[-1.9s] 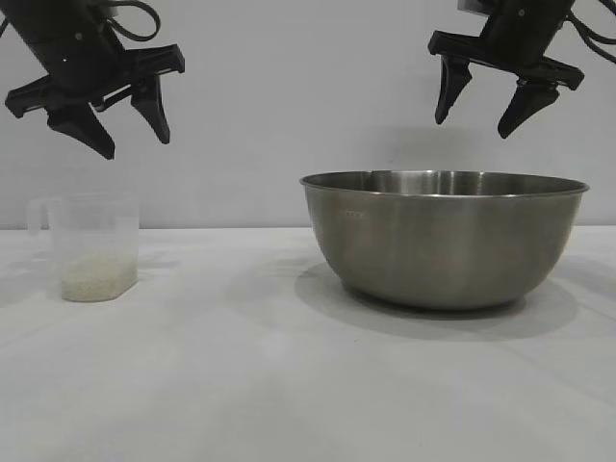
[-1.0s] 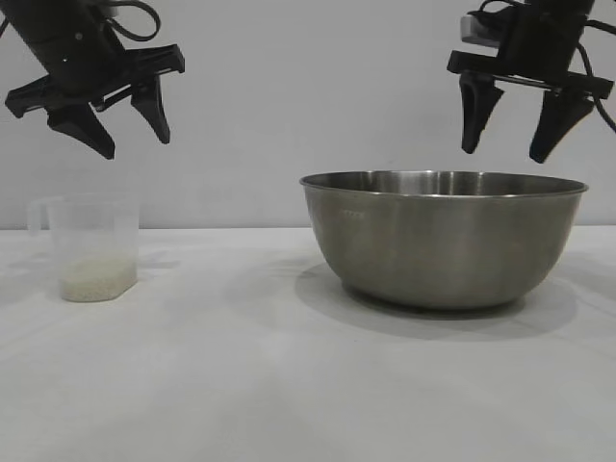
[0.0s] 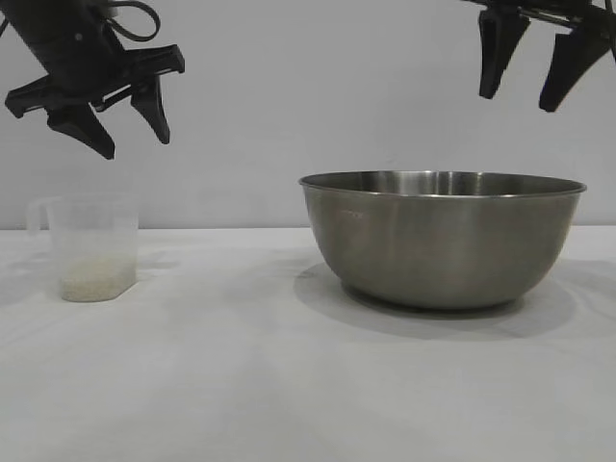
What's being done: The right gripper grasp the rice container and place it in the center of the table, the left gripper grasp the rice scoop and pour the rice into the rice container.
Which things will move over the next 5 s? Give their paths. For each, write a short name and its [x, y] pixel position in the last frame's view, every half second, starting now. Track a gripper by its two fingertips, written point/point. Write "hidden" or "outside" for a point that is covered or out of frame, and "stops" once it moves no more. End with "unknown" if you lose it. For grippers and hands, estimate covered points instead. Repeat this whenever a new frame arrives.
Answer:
stainless steel bowl: [442, 239] [442, 239] [442, 239] [342, 221] [312, 245] stops
right gripper: [487, 96]/[548, 110] [511, 168]/[576, 183] [542, 210]/[567, 213] [456, 205]/[471, 212] [430, 210]/[449, 218] [377, 182]/[460, 218] [467, 110]/[542, 120] outside outside outside outside

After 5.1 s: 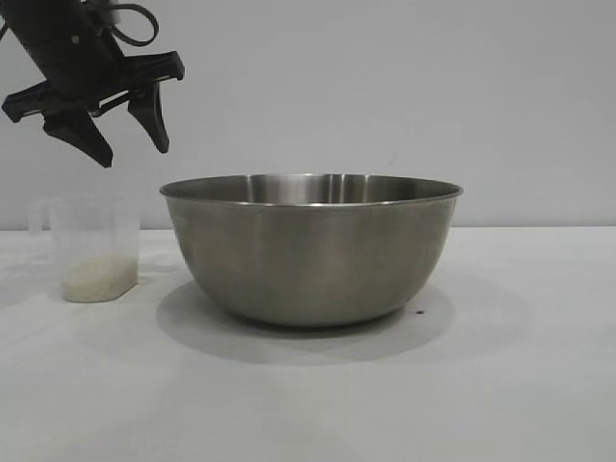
left gripper: [109, 166]/[165, 151] [108, 166]/[165, 152] [108, 166]/[164, 152] [94, 157]/[151, 148] [27, 94]/[88, 97] outside outside outside outside outside outside

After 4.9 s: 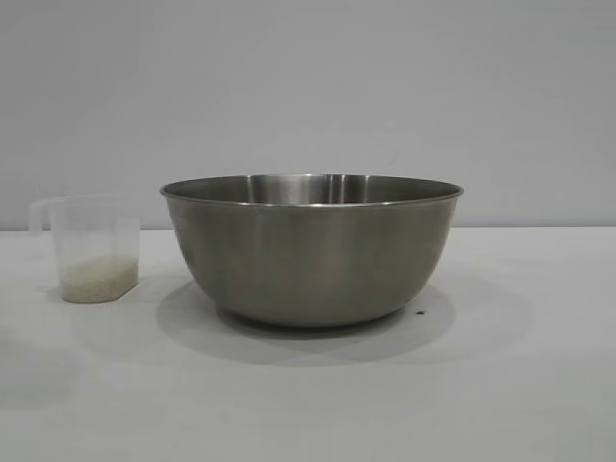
clear plastic measuring cup: [92, 247] [92, 247] [92, 247] [96, 247] [103, 246] [115, 224] [168, 118] [228, 83] [256, 75] [280, 72] [273, 96]
white rice: [97, 280] [97, 280] [97, 280] [101, 279] [108, 278] [117, 255] [167, 148] [224, 115] [245, 105] [263, 100] [279, 141]
left gripper: outside [4, 229]/[3, 195] [36, 238]/[45, 208] [59, 235]/[66, 213] [83, 225]/[82, 213] [102, 199]/[99, 191] [146, 111]/[146, 83] [215, 40]/[212, 27] [257, 26]/[265, 14] [294, 19]/[312, 7] [302, 50]/[316, 38]

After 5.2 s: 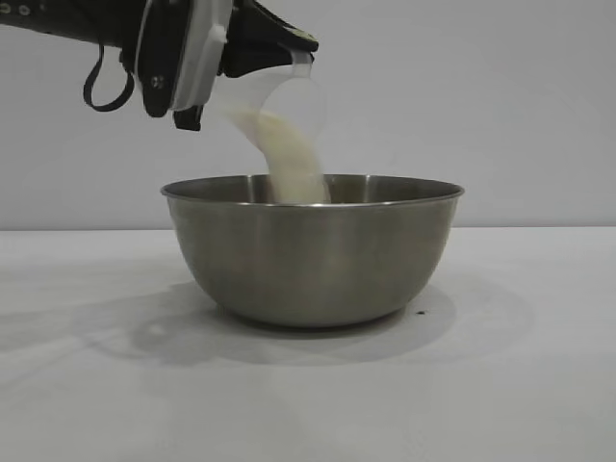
clear plastic measuring cup: [271, 101] [296, 101] [295, 90] [298, 75] [301, 60] [237, 42] [154, 113] [100, 206] [86, 238] [96, 244] [96, 244]
left gripper: [306, 58]/[317, 45] [328, 60]/[340, 46] [328, 48]/[337, 36] [324, 28]/[333, 18] [321, 8]/[329, 0] [237, 37]/[231, 22] [159, 87]/[155, 79] [116, 175]/[111, 167] [96, 210]/[89, 205] [87, 219]/[55, 236] [62, 255]/[46, 275]

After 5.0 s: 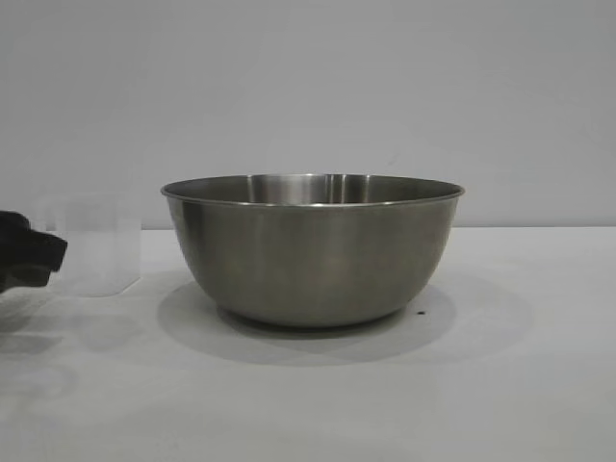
left gripper: [62, 255]/[46, 275] [50, 178]/[49, 132] outside outside outside outside outside outside outside outside outside

